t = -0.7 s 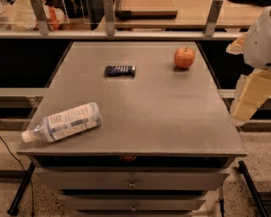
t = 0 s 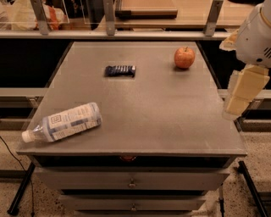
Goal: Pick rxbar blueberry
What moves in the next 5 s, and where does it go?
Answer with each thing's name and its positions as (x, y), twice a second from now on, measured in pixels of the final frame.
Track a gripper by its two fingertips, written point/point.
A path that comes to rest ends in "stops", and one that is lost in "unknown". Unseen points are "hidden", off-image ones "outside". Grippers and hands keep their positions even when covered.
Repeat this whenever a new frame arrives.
robot gripper: (228, 118)/(221, 47) (213, 109)/(206, 43) (198, 99)/(191, 39) (185, 90)/(178, 35) (175, 79)/(169, 31) (161, 76)/(155, 31) (147, 74)/(142, 31) (143, 74)/(140, 33) (137, 73)/(137, 36) (131, 76)/(133, 40) (128, 79)/(131, 45)

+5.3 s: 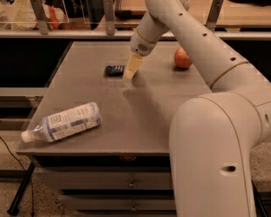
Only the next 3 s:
dark blue snack bar: (120, 71) (120, 71) (120, 71) (120, 72) (119, 74) (122, 65) (125, 57)
robot gripper: (126, 82)/(130, 49) (124, 84)/(126, 54) (122, 85)/(123, 58) (120, 81)/(121, 64) (119, 78)/(121, 68) (123, 71)/(124, 60) (126, 63)/(127, 52)

